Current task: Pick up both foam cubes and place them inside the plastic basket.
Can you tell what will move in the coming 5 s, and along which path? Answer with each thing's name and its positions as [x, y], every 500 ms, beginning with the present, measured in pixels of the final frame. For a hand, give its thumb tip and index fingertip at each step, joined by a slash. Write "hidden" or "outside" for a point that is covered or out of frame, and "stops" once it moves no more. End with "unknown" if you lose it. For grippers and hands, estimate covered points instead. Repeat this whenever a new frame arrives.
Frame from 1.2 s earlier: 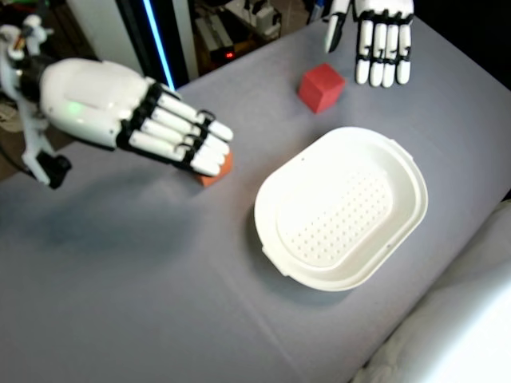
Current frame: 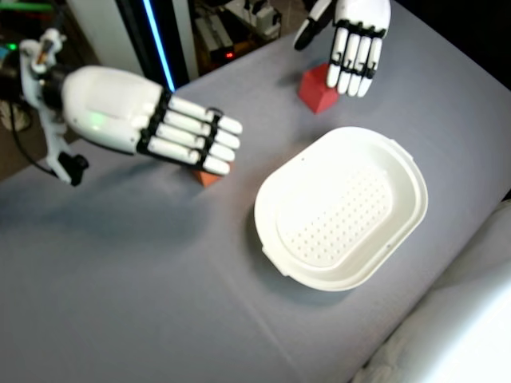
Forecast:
red foam cube: [321, 88] [321, 88] [321, 88] [321, 86] [324, 86] [343, 97] [360, 120] [354, 152] [350, 178] stops
orange foam cube: [208, 157] [208, 157] [208, 157] [209, 154] [213, 145] [242, 142] [281, 155] [297, 179] [311, 198] stops
left robot hand: [180, 113]/[240, 128] [185, 137]/[244, 156] [190, 149]/[246, 170] [192, 147]/[232, 170] [193, 137]/[236, 162] [221, 132]/[267, 159] [262, 141]/[309, 170] [288, 156]/[340, 201] [304, 160]/[362, 216] [275, 119]/[341, 169] [257, 95]/[329, 141]
right robot hand: [297, 49]/[331, 86] [300, 66]/[327, 105] [306, 74]/[319, 113] [308, 73]/[317, 109] [313, 71]/[322, 107] [331, 80]/[347, 117] [348, 101]/[375, 143] [346, 127]/[387, 173] [346, 139]/[402, 185] [353, 95]/[422, 126] [357, 69]/[434, 91]

